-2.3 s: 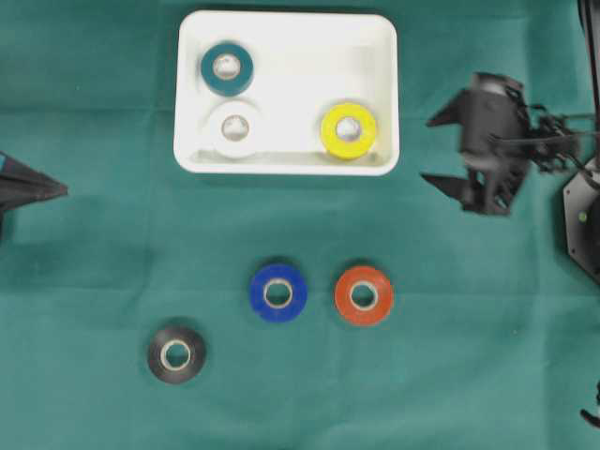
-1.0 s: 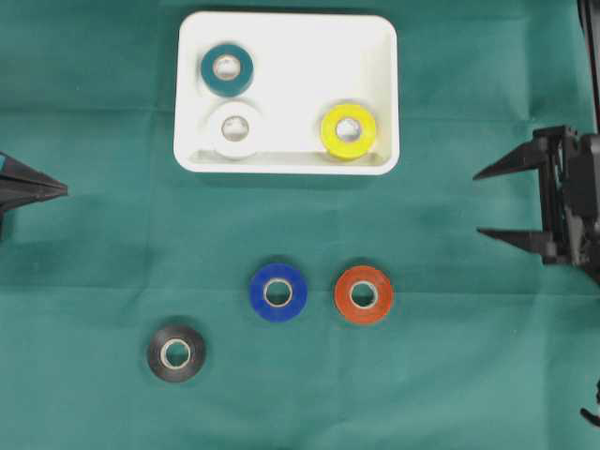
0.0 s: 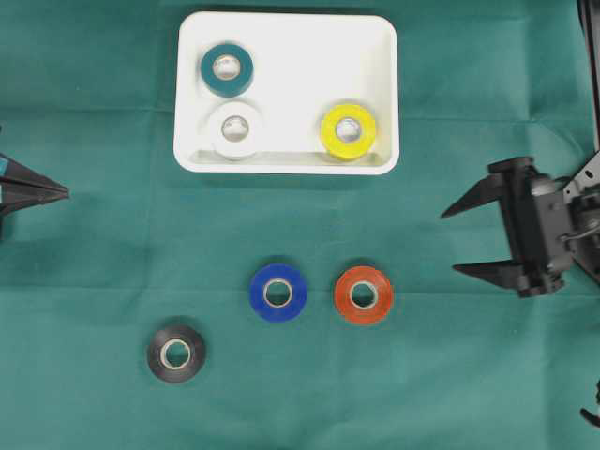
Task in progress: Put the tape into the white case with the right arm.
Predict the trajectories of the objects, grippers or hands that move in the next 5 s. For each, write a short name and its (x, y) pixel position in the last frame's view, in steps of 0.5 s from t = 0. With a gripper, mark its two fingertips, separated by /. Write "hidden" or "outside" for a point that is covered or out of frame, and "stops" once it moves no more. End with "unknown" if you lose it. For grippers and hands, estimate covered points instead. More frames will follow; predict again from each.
red tape roll: (364, 295) (364, 295) (364, 295) (364, 295) (364, 295) (362, 294) (359, 289) (358, 285) (352, 225) (343, 133) (352, 67)
robot's right gripper: (461, 269)/(451, 221) (412, 286)/(401, 238) (370, 297)/(358, 250) (366, 296)/(356, 250) (364, 293)/(355, 248) (360, 285)/(355, 259) (354, 277)/(352, 270) (358, 269)/(357, 263) (347, 230)/(347, 224) (351, 113)/(353, 106) (362, 52)/(364, 46)

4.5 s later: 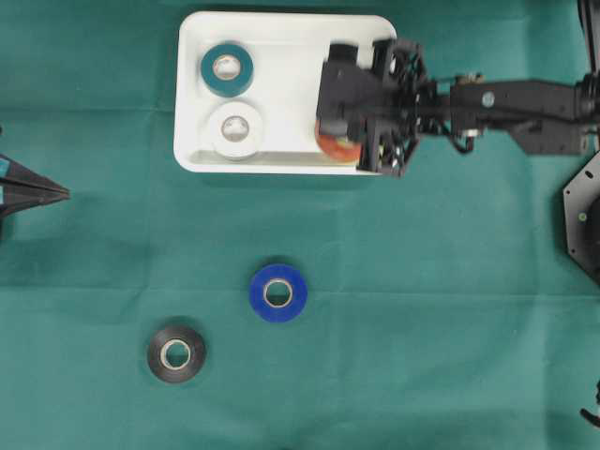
red tape roll: (343, 134) (352, 67) (347, 68) (342, 68) stops
robot's right gripper: (351, 115)/(353, 108) (362, 52)/(364, 46) (356, 70)/(372, 35) (416, 93)/(431, 59) (490, 119)/(507, 84) (501, 133)/(516, 97) (490, 220)/(489, 181) (489, 236)/(485, 197) (465, 262)/(457, 224) (409, 298)/(396, 261) (339, 319)/(327, 282)

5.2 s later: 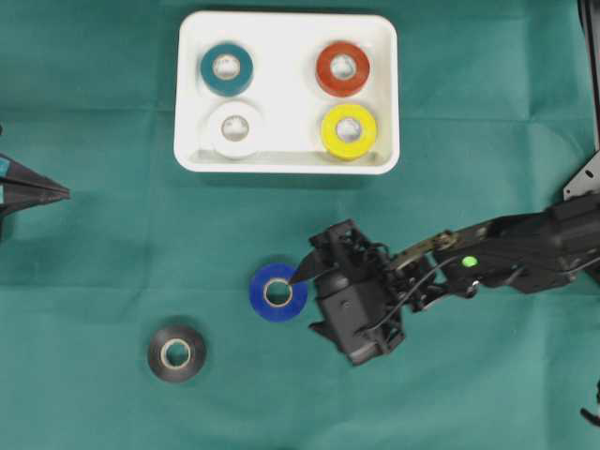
blue tape roll: (278, 292) (278, 292) (278, 292) (278, 292) (278, 292) (278, 285) (282, 257) (280, 145) (294, 58) (292, 46) (289, 49)
robot's right gripper: (316, 325)/(303, 288) (289, 331)/(277, 295) (301, 325)/(290, 291) (298, 325)/(287, 290) (292, 317)/(290, 310) (291, 311)/(289, 305) (295, 289)/(293, 282) (282, 174)/(283, 167) (295, 77)/(297, 71) (285, 72)/(287, 65) (282, 87)/(294, 49)

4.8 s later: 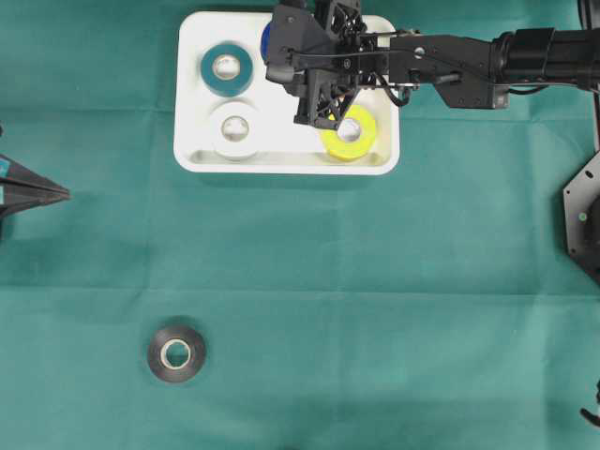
blue tape roll: (289, 45) (288, 53) (288, 60) stops
robot's right gripper: (287, 71)/(289, 65) (294, 94)/(307, 54) (390, 117)/(403, 75) (465, 148)/(477, 105) (476, 168)/(487, 125) (486, 246)/(480, 200) (468, 261)/(459, 215) (371, 280)/(362, 234) (274, 309)/(264, 262) (201, 353)/(190, 305) (166, 352)/(162, 305)

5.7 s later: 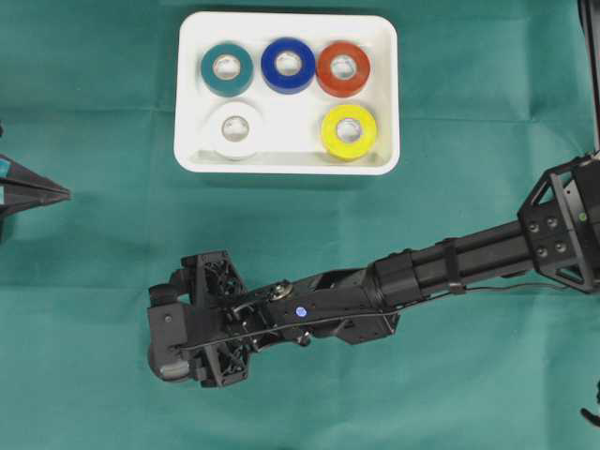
black tape roll: (176, 353) (176, 353) hidden hidden hidden (156, 172) (196, 154) (263, 126) (292, 112) stops
robot's right gripper: (179, 343)/(179, 298) (175, 345)/(175, 302) (177, 334)/(177, 327) (173, 321)/(173, 314) (170, 301)/(170, 294) (162, 188)/(164, 181) (182, 132)/(184, 126) (269, 105)/(272, 100) (307, 96)/(309, 91) (299, 99)/(302, 94) (290, 118)/(310, 75)

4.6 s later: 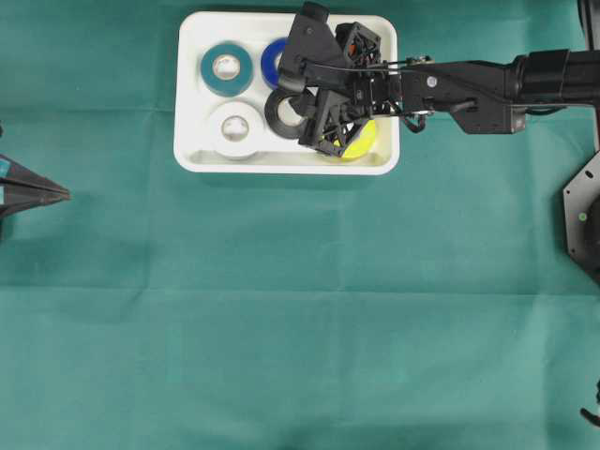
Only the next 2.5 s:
robot's right gripper: (299, 100)/(302, 93) (289, 117)/(310, 75) (334, 122)/(354, 78) (397, 137)/(416, 93) (465, 155)/(481, 109) (495, 164)/(510, 118)

